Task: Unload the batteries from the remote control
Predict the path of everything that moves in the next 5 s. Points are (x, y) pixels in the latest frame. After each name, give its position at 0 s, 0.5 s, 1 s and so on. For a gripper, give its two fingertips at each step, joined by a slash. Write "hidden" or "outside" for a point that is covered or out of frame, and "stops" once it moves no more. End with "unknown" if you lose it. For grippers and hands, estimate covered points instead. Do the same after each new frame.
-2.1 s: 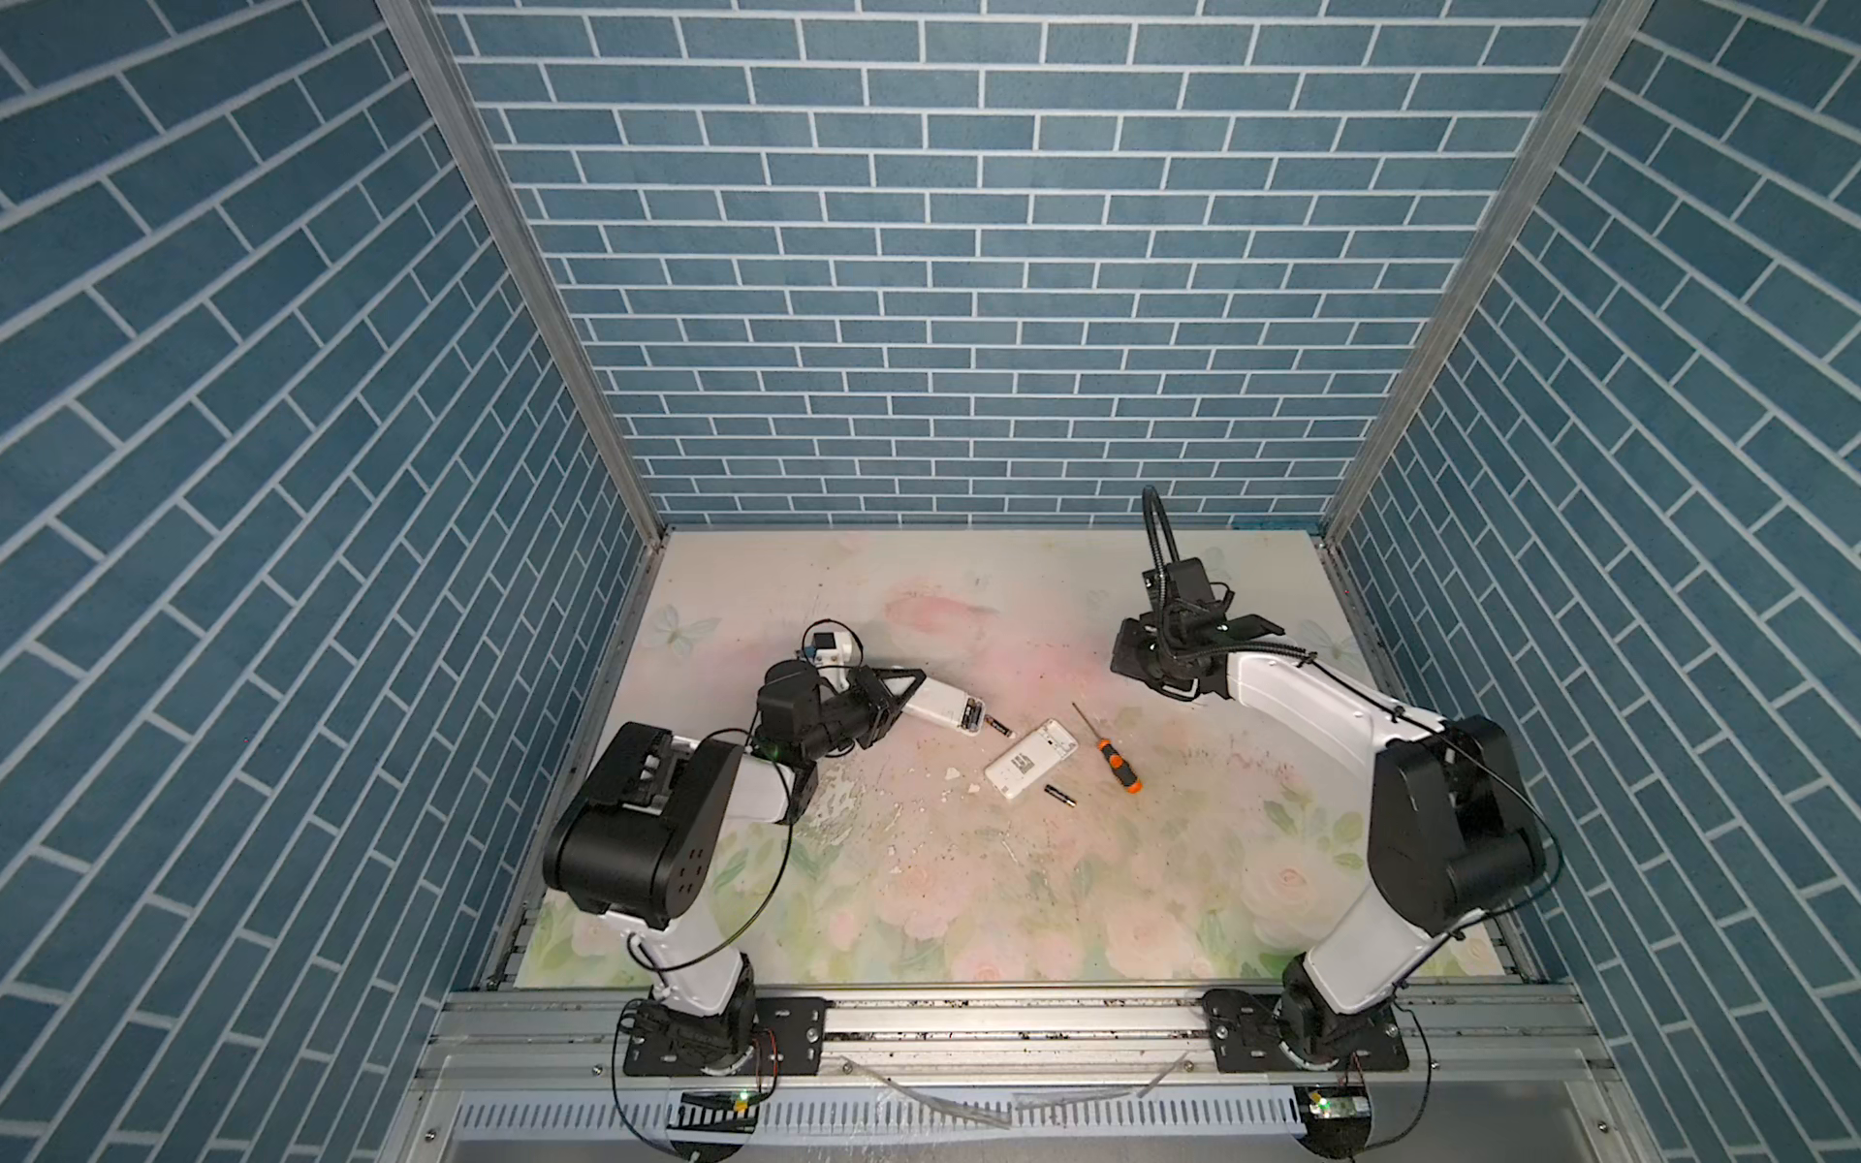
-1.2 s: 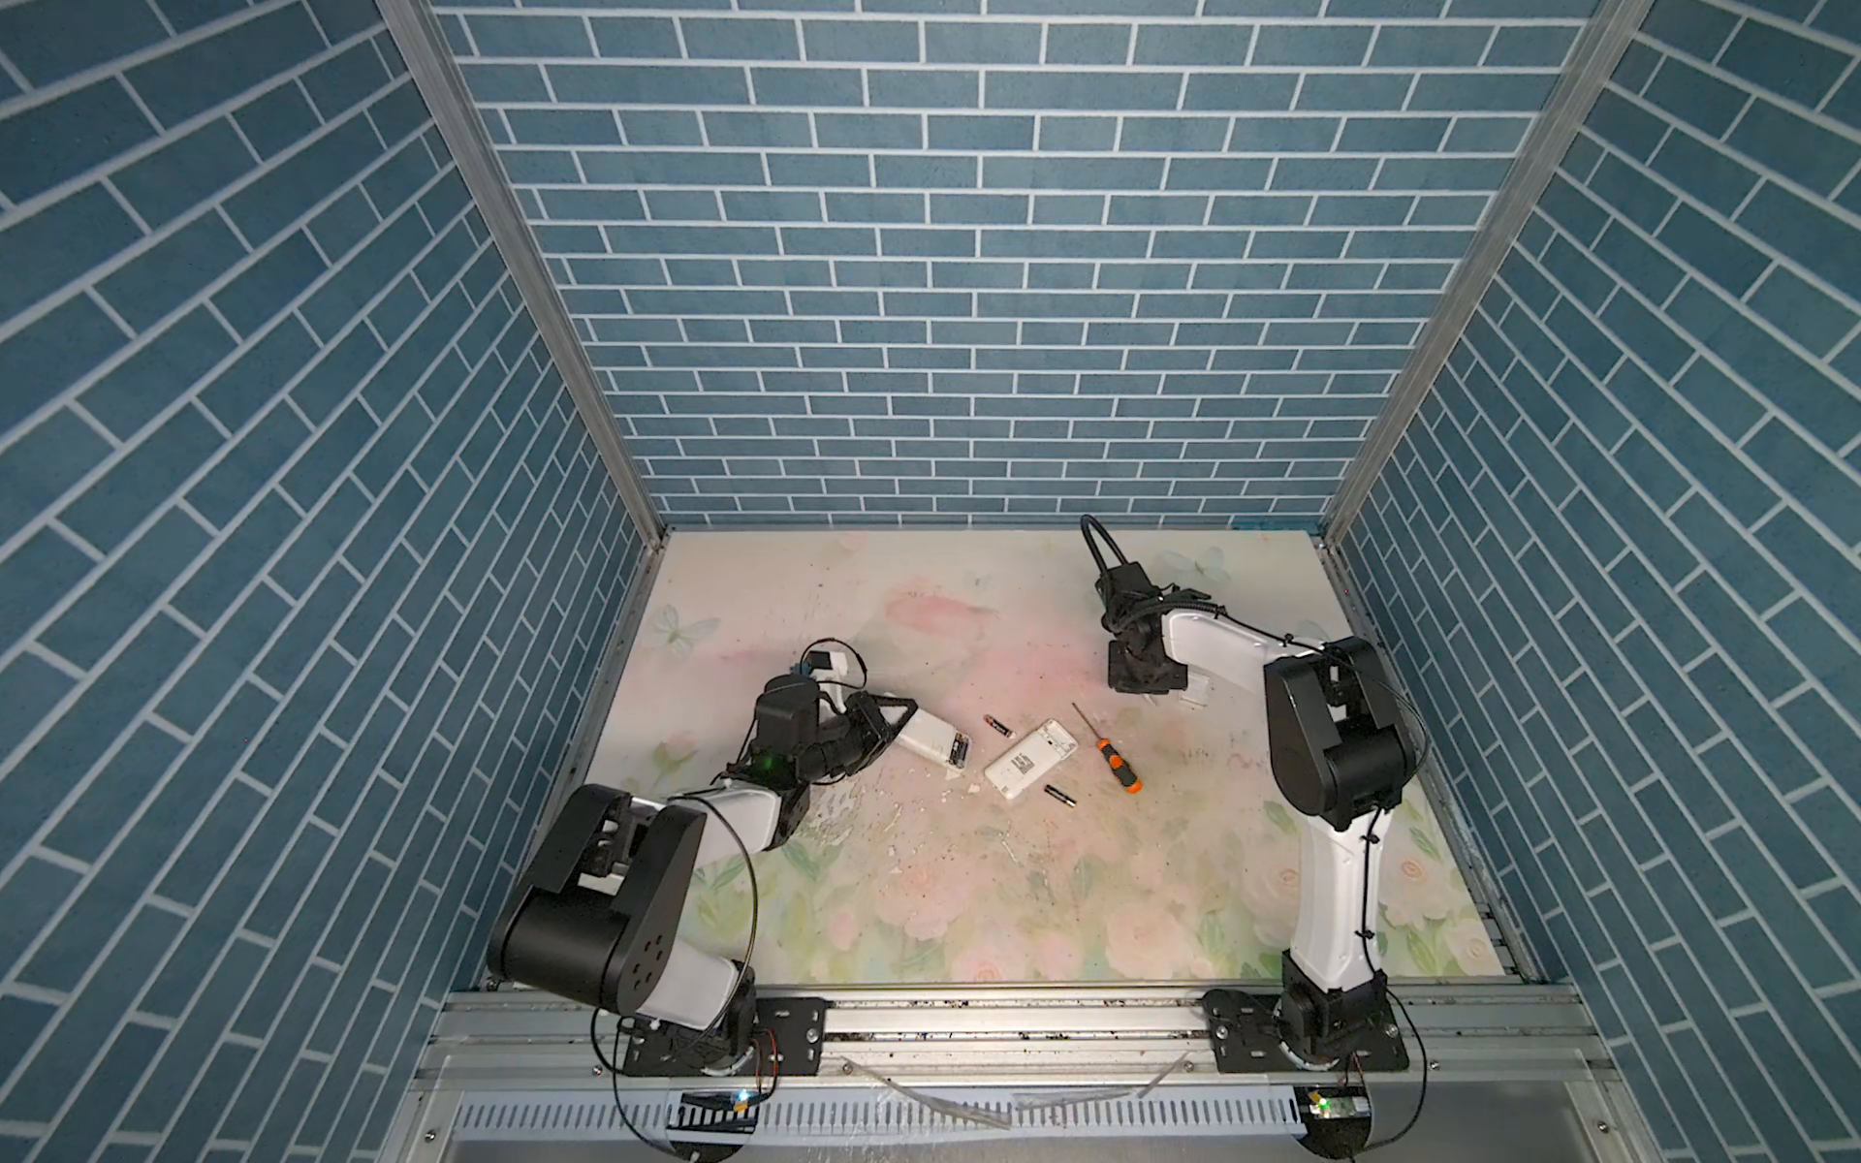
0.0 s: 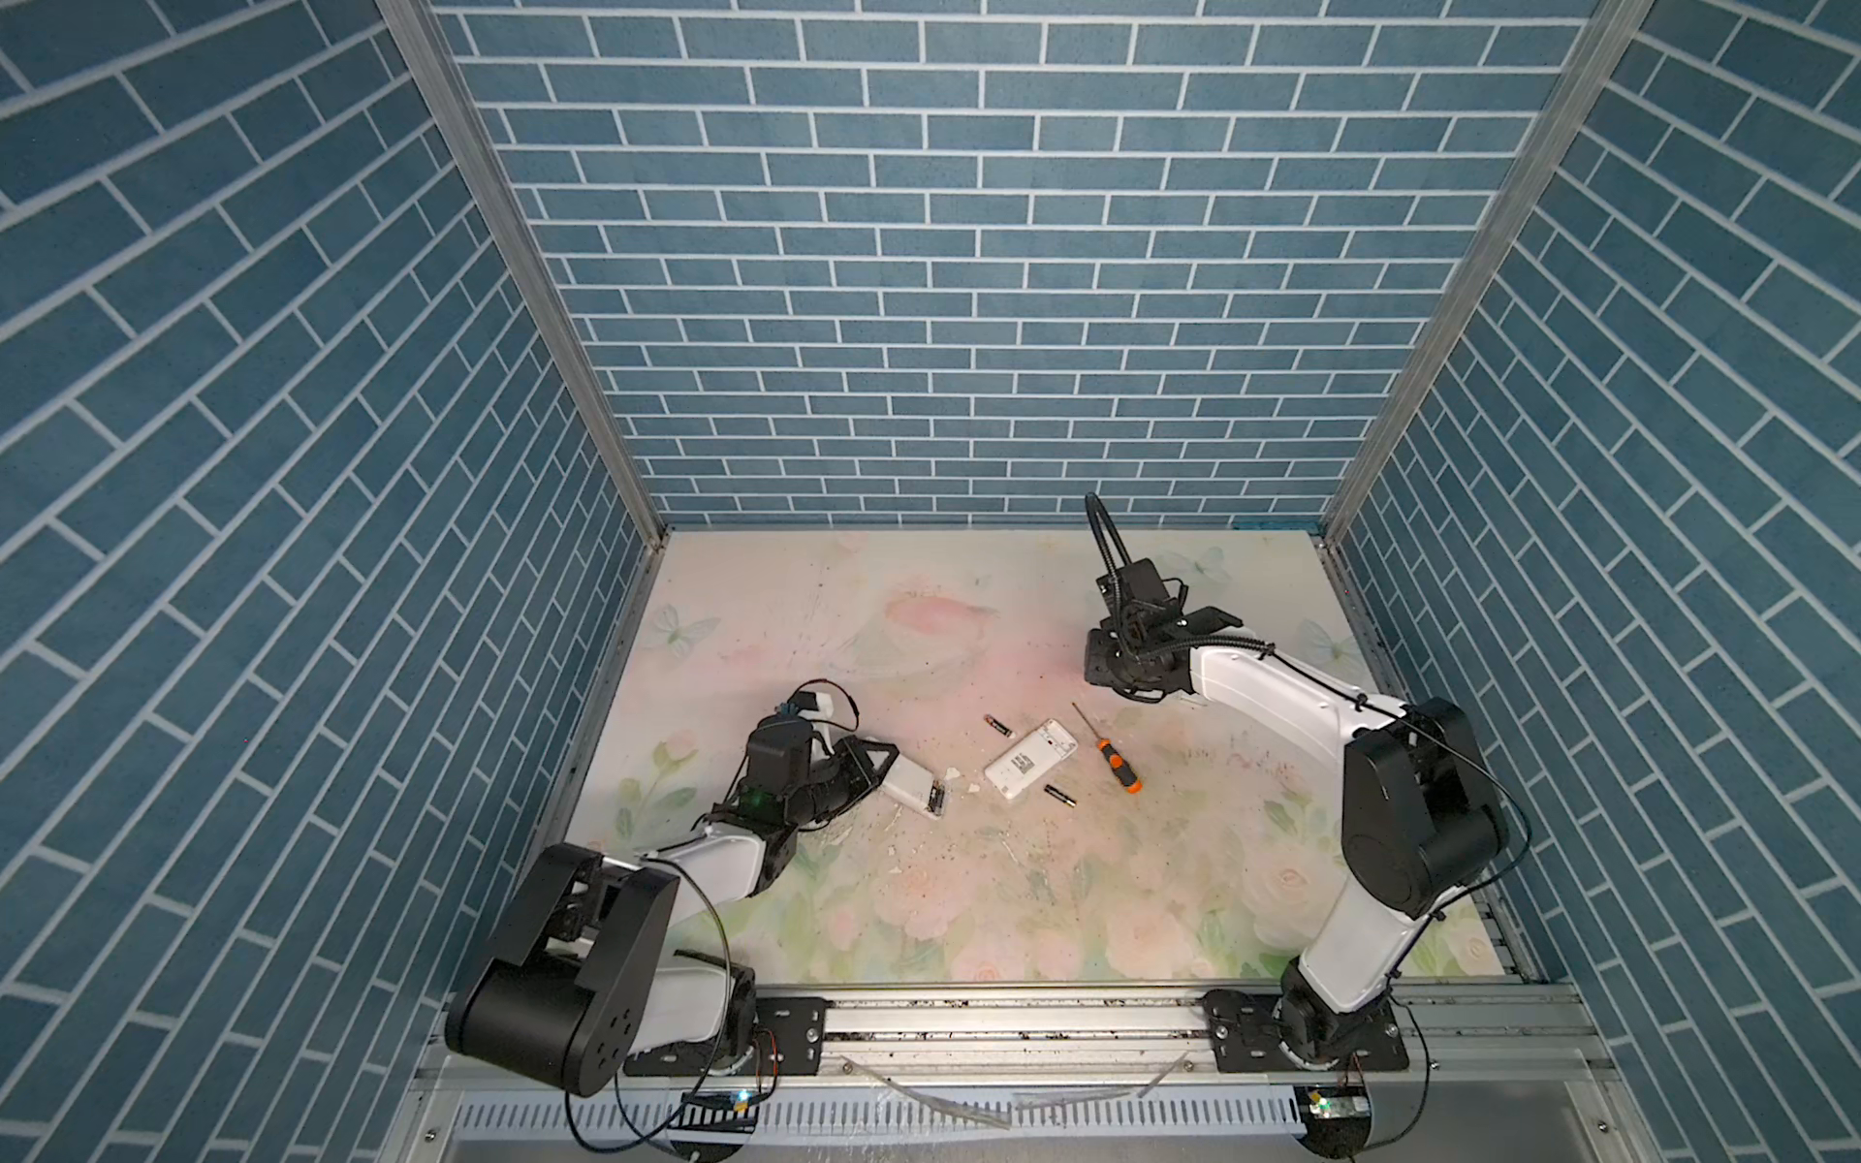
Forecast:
white remote control: (901, 779) (897, 796) (896, 813) stops
robot's left gripper: (891, 756)/(897, 751) (870, 795)/(887, 783) (858, 827)/(879, 813) (847, 847)/(874, 829) (825, 869)/(859, 848) (811, 817)/(853, 799) (826, 802)/(868, 789) (830, 787)/(871, 774) (823, 781)/(865, 766) (821, 786)/(865, 770) (824, 795)/(869, 781)
robot's right gripper: (1093, 663)/(1116, 666) (1081, 665)/(1105, 668) (1074, 667)/(1097, 669) (1065, 673)/(1088, 675) (1044, 685)/(1071, 686) (1010, 743)/(1011, 743) (967, 816)/(969, 816) (950, 845)/(951, 845) (935, 827)/(936, 827) (950, 815)/(955, 814) (1039, 774)/(1067, 772)

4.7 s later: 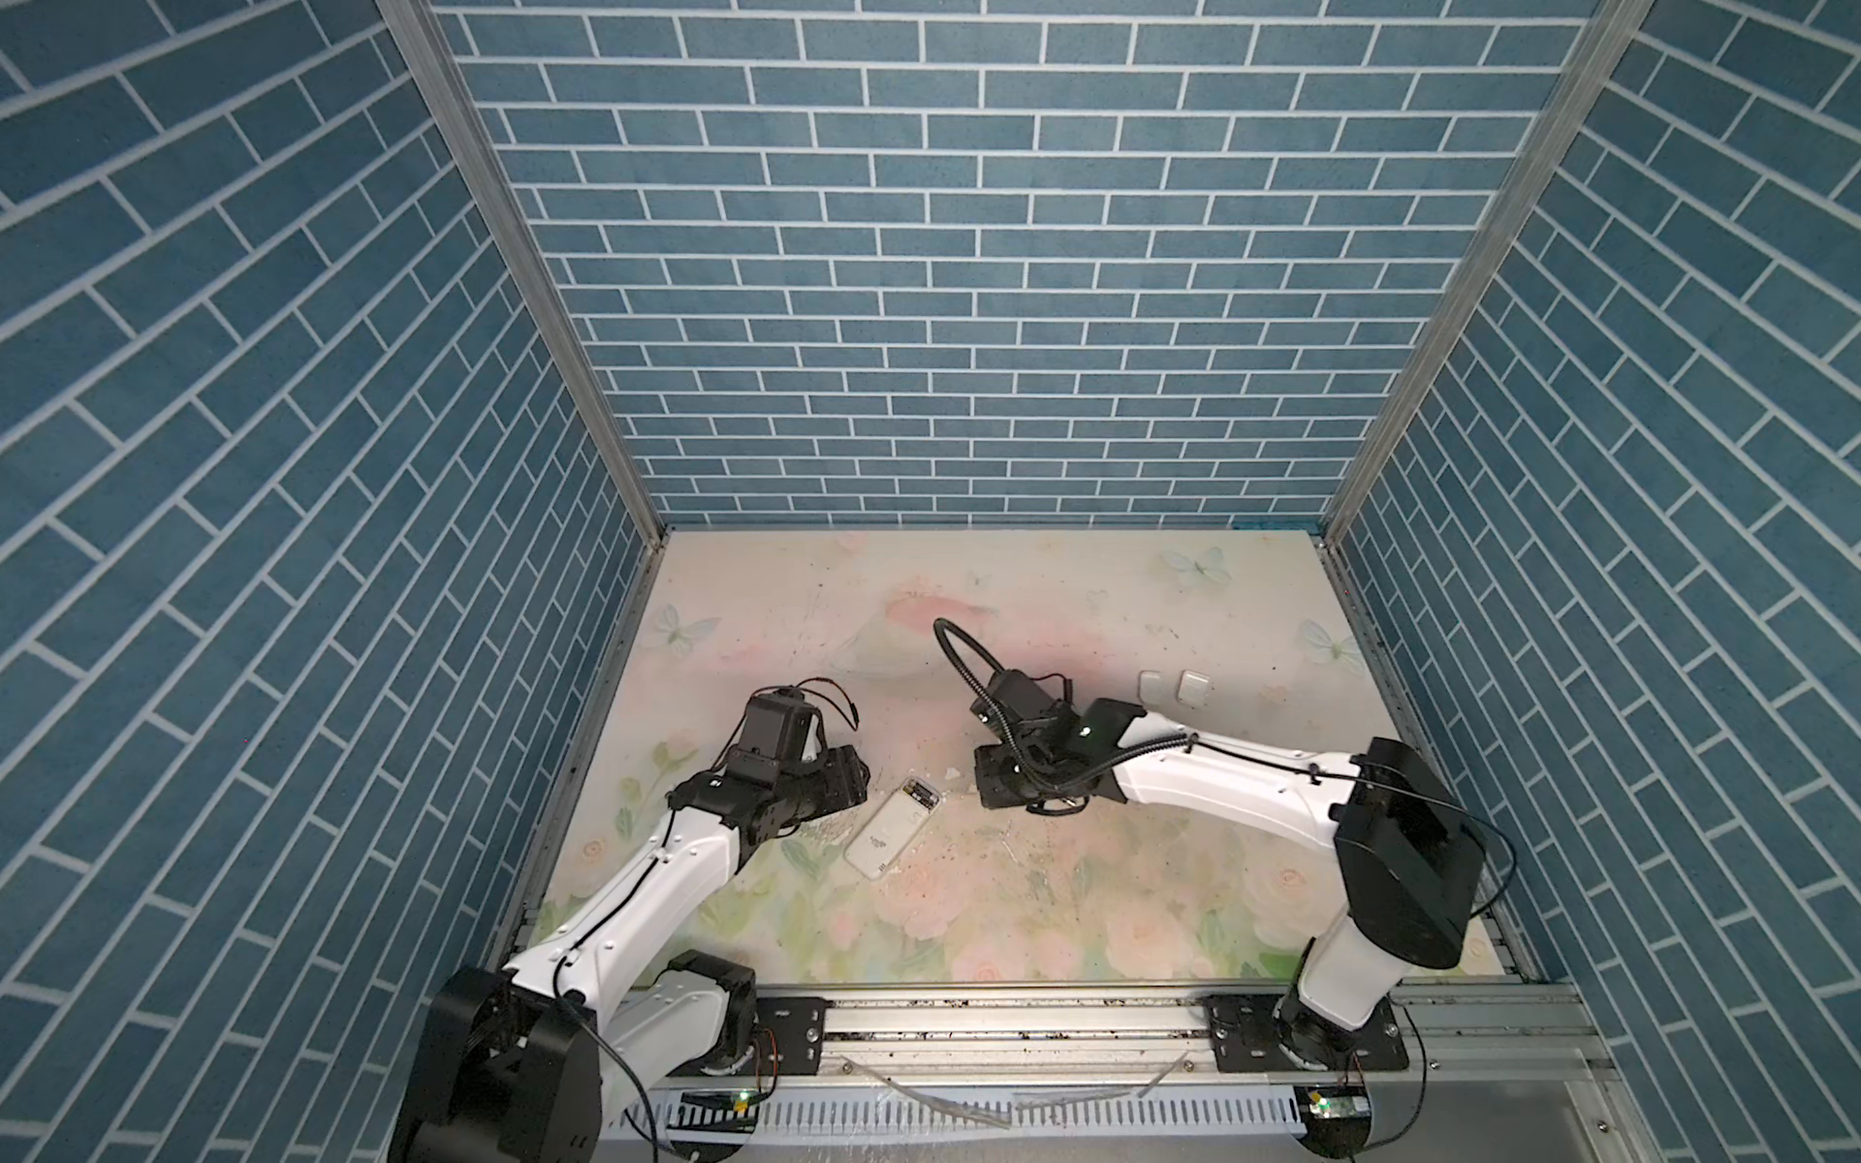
orange and black screwdriver: hidden hidden (1111, 753) (1111, 753) (1111, 753) (1088, 736) (1064, 718) (1041, 701) (971, 718) (950, 714) (939, 714)
robot's left gripper: (823, 788)/(868, 773) (827, 790)/(872, 775) (830, 779)/(874, 762) (832, 778)/(875, 760) (833, 780)/(875, 762) (833, 781)/(875, 763) (837, 781)/(878, 764) (870, 746)/(907, 729) (903, 704)/(934, 690) (922, 709)/(947, 696) (934, 698)/(952, 688)
robot's right gripper: (981, 785)/(996, 783) (1076, 772)/(1106, 771) (1104, 760)/(1139, 758) (1103, 774)/(1137, 772) (1101, 777)/(1133, 776) (1106, 778)/(1124, 777) (1094, 777)/(1111, 776) (1034, 727)/(1047, 727) (969, 744)/(981, 743) (942, 733)/(954, 730) (927, 735)/(940, 733)

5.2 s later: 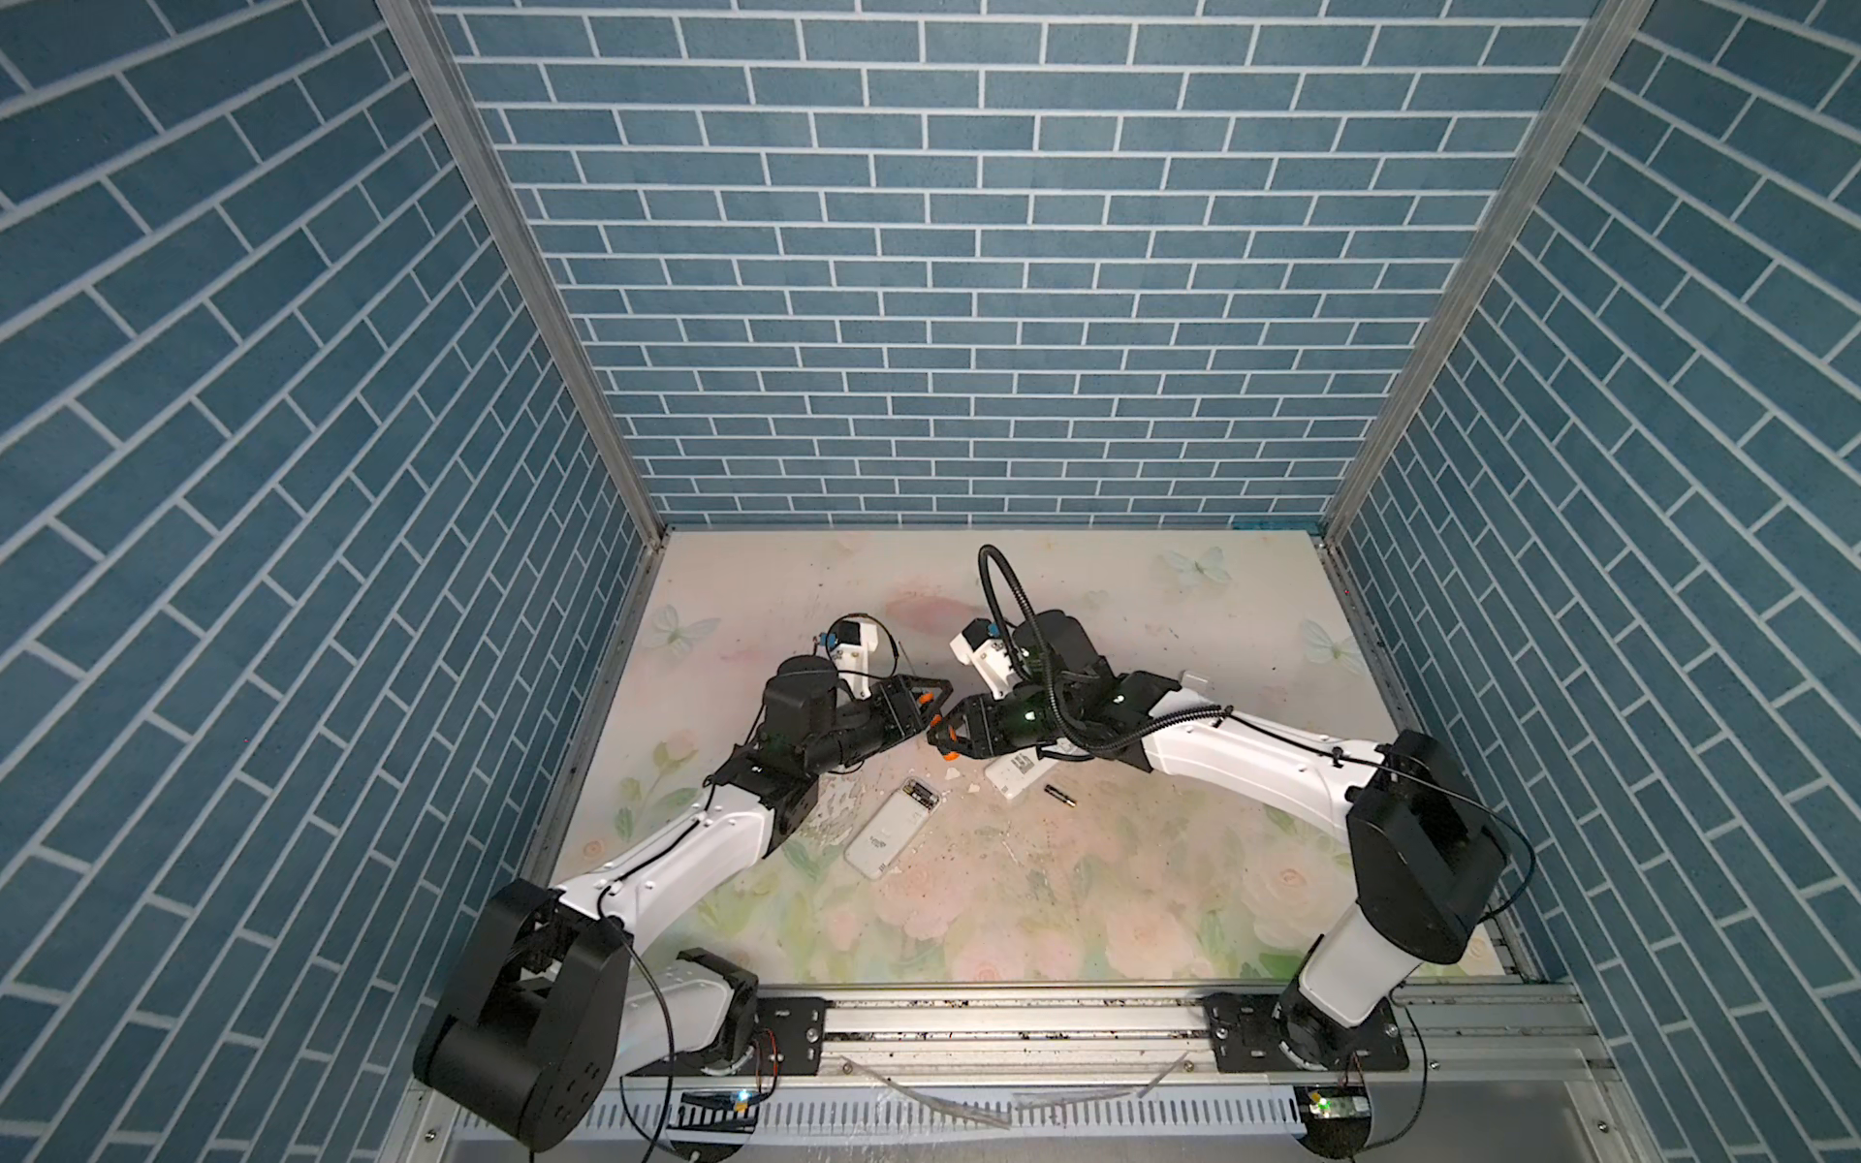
orange and black screwdriver: (936, 715) (933, 715) (932, 709) (930, 701) (931, 691) (933, 686) (933, 683) (930, 680) (929, 678) (950, 690) (971, 702)
robot's left gripper: (934, 697)/(951, 687) (939, 693)/(945, 690) (936, 688)/(941, 685) (924, 674)/(929, 668) (925, 669)/(929, 662) (933, 662)/(936, 656) (932, 665)/(936, 658) (933, 665)/(936, 658) (931, 664)/(934, 657) (905, 669)/(919, 652) (870, 692)/(890, 677)
robot's right gripper: (928, 740)/(940, 737) (928, 741)/(940, 739) (926, 736)/(942, 732) (926, 732)/(954, 725) (920, 702)/(945, 698) (924, 695)/(944, 692) (924, 688)/(944, 685) (924, 684)/(939, 681) (925, 683)/(937, 680) (961, 689)/(973, 687) (978, 713)/(989, 715)

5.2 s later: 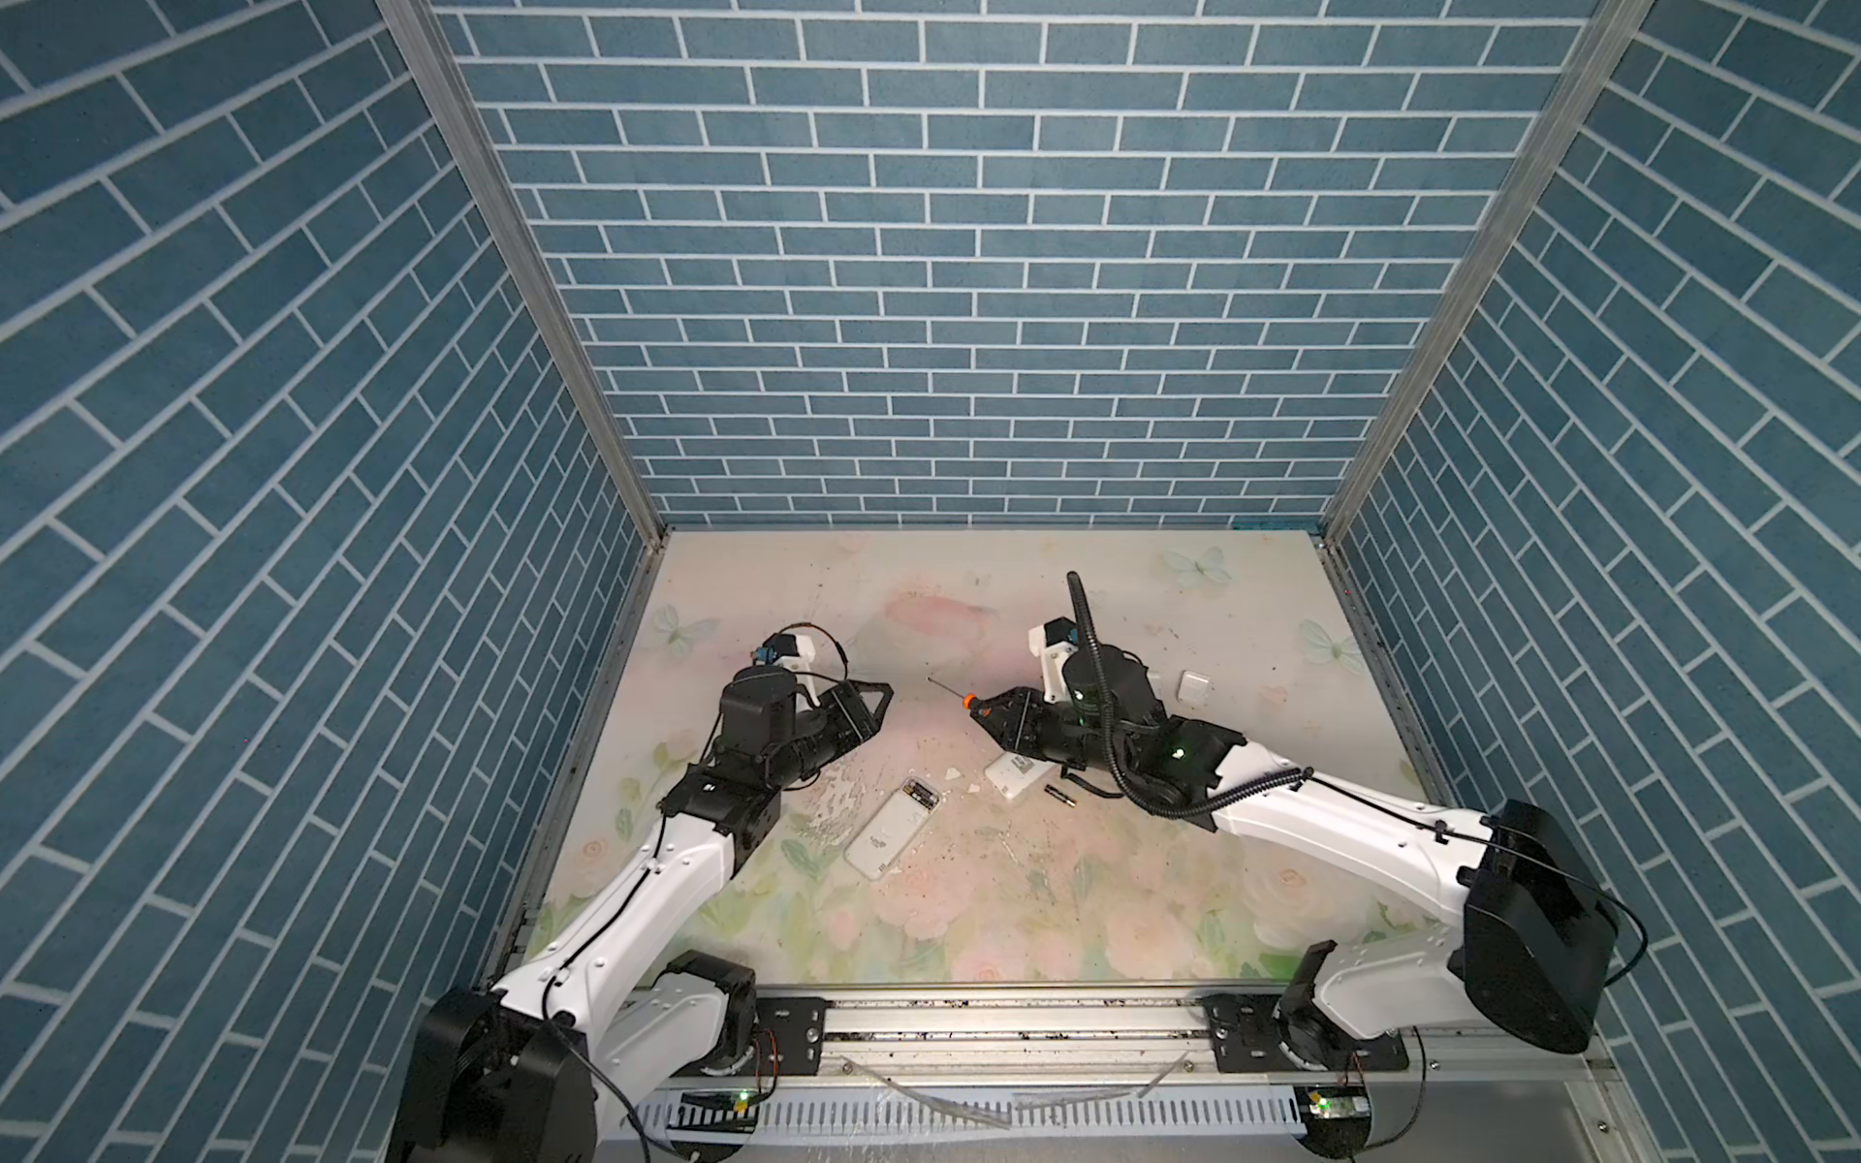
orange and black screwdriver: (980, 707) (999, 721) (1022, 729) (1030, 730) (1032, 732) (1032, 736) (1025, 751) (1014, 772) (1003, 793) (1002, 806) (1002, 812)
robot's left gripper: (867, 705)/(890, 690) (843, 772)/(895, 753) (848, 811)/(909, 814) (853, 825)/(914, 840) (858, 836)/(912, 852) (867, 841)/(910, 857) (894, 843)/(930, 861) stops
robot's right gripper: (974, 710)/(984, 714) (995, 730)/(1005, 736) (1026, 732)/(1034, 741) (1031, 732)/(1039, 741) (1031, 733)/(1039, 742) (1029, 737)/(1038, 746) (1036, 749)/(1045, 758) (1020, 788)/(1030, 797) (998, 797)/(1008, 806) (999, 810)/(1009, 819) (998, 811)/(1008, 820)

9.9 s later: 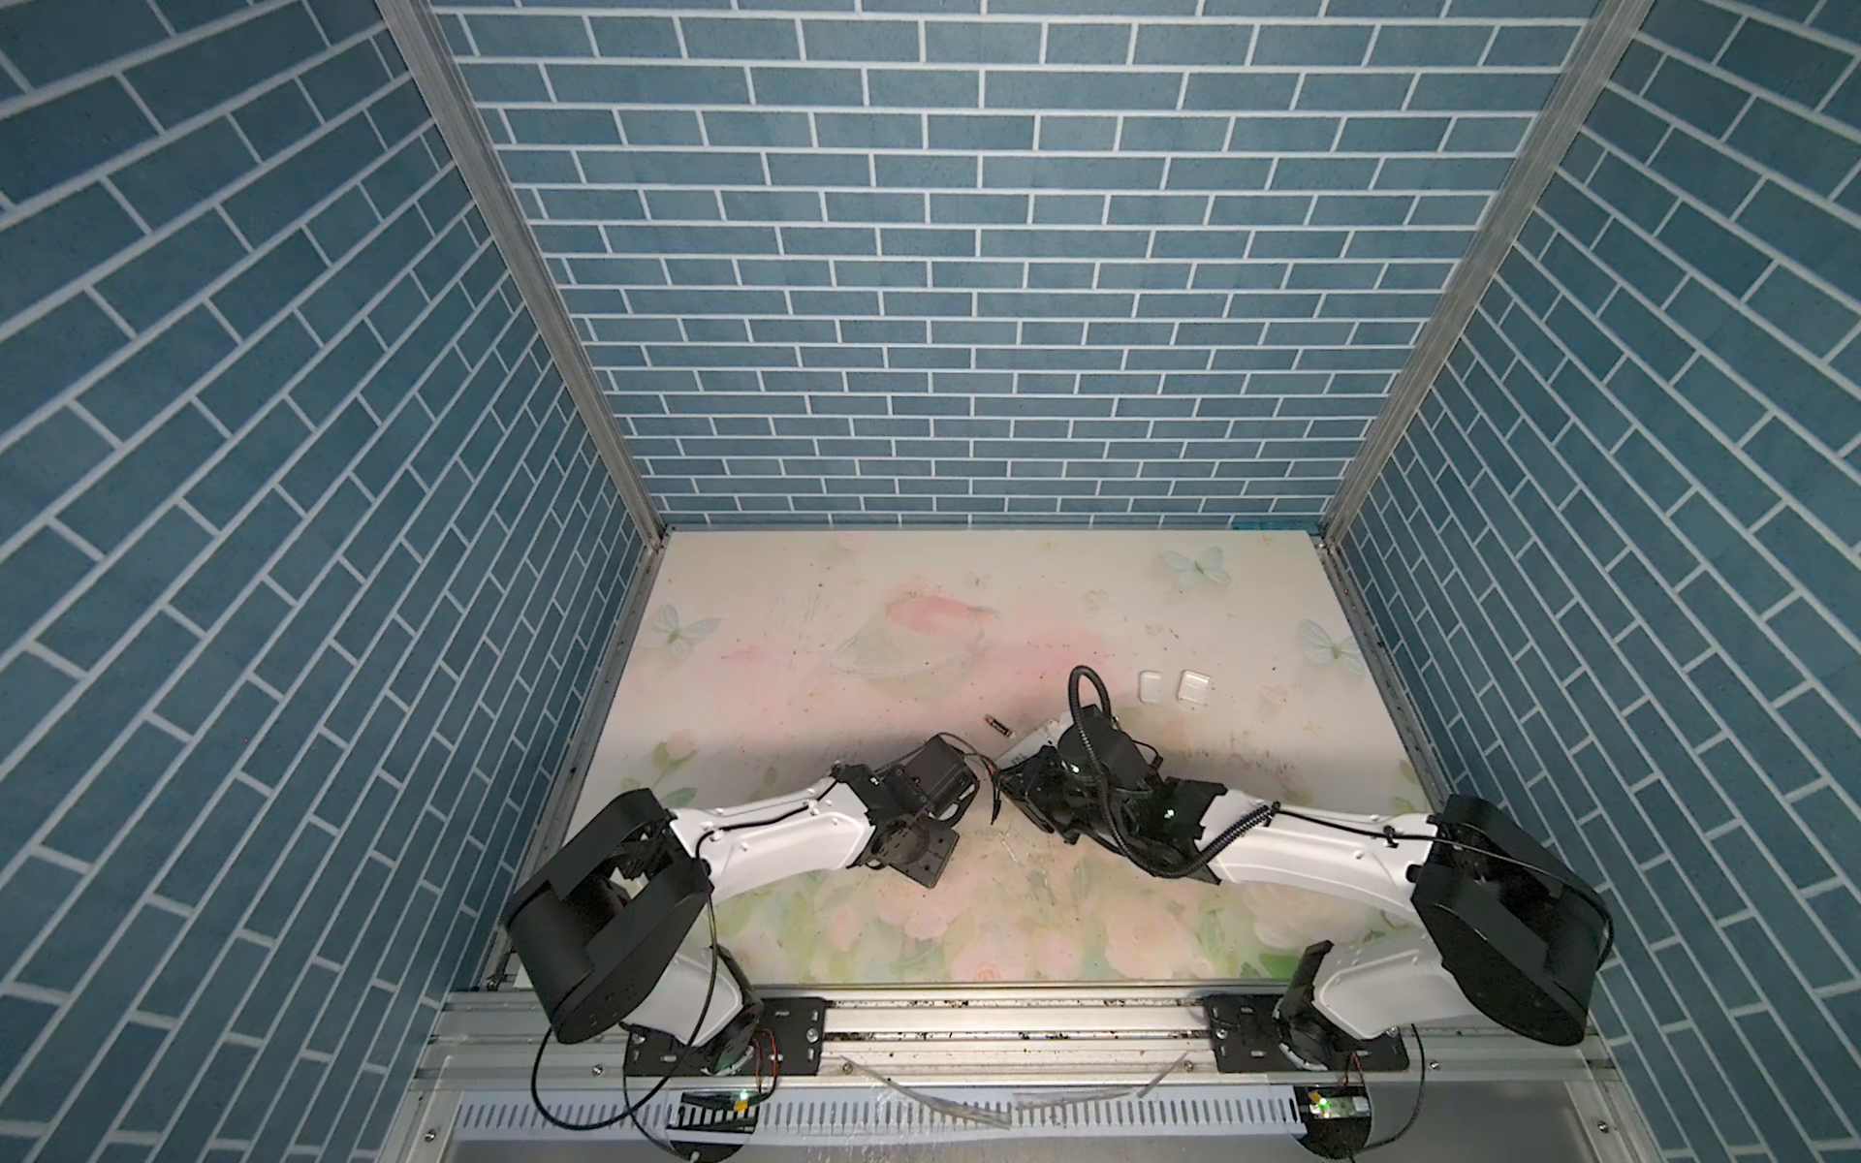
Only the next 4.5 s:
orange and black screwdriver: (1000, 776) (1007, 768) (1011, 765) (1013, 765) (1019, 768) (1027, 776) (1024, 787) (1014, 802) (1008, 811) (1006, 819)
robot's left gripper: (905, 841)/(940, 861) (902, 839)/(948, 866) (867, 847)/(922, 867) (857, 831)/(915, 849) (867, 810)/(928, 824) (882, 785)/(942, 789) (891, 781)/(944, 780) (871, 810)/(925, 808) stops
robot's right gripper: (996, 777)/(1004, 785) (1001, 770)/(1009, 778) (1009, 757)/(1017, 765) (1007, 760)/(1015, 767) (1012, 769)/(1021, 775) (1028, 779)/(1038, 784) (1024, 787)/(1034, 792) (1016, 807)/(1026, 812) (1010, 813)/(1019, 817) (1005, 826)/(1015, 830)

